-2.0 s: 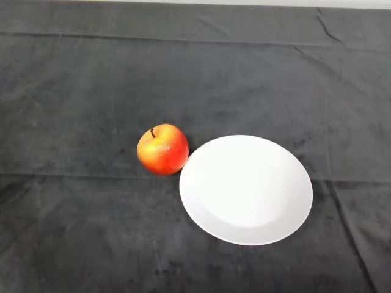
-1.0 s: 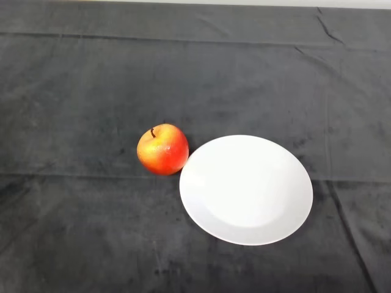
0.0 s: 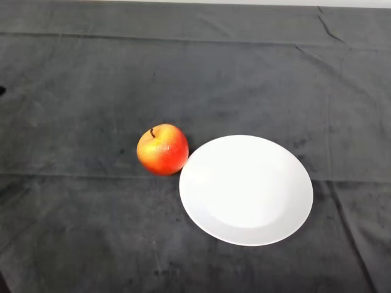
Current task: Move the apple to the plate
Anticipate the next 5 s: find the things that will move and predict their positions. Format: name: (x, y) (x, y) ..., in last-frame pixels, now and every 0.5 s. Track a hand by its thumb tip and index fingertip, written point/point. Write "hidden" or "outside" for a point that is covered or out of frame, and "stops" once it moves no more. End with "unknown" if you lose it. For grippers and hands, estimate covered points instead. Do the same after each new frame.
red and yellow apple: (162, 150) (162, 150) (162, 150) (162, 150) (162, 150) (162, 150) (162, 150) (160, 156) (161, 154) (161, 146) (184, 125)
black robot hand: (4, 90)/(0, 24) (53, 123)/(0, 42) (91, 150)/(0, 62) (119, 170)/(45, 76) (148, 190)/(93, 92) (163, 200)/(118, 101) (169, 202)/(126, 101) (172, 179)/(166, 124) (175, 178)/(167, 123) (177, 172)/(167, 114) (200, 152)/(190, 90)

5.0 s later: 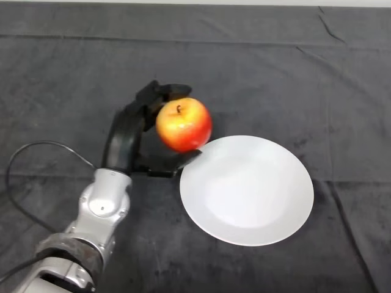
red and yellow apple: (184, 125) (213, 142) (221, 152) (228, 157) (235, 159) (231, 164) stops
black robot hand: (200, 152)/(190, 90) (226, 172)/(225, 107) (232, 181)/(234, 118) (238, 186)/(225, 102) (247, 209)/(222, 95) (242, 206)/(217, 94) (191, 168)/(142, 62) (125, 144)/(50, 37) (48, 132)/(0, 40) outside outside

